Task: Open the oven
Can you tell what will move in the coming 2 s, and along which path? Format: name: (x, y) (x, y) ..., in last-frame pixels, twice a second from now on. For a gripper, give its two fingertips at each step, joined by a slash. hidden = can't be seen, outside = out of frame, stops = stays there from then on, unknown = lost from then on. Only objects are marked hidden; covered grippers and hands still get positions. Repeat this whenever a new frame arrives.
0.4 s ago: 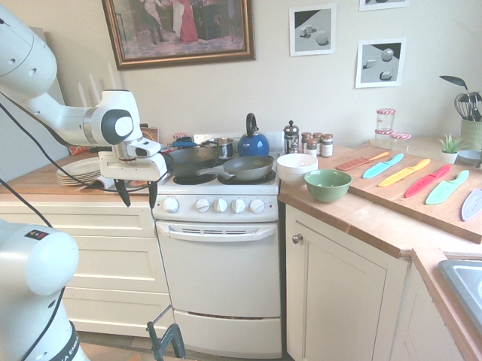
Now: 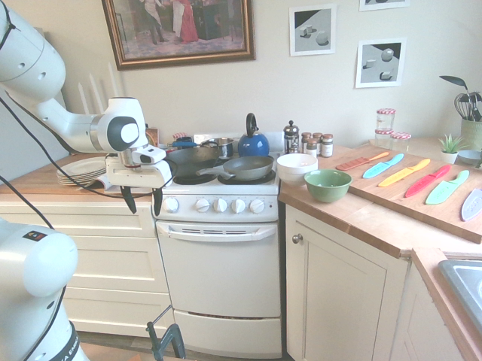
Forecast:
robot gripper: (134, 213)/(157, 216) (167, 232)/(187, 235) (174, 240)/(194, 242) (182, 248)/(201, 250) (188, 254)/(206, 256)

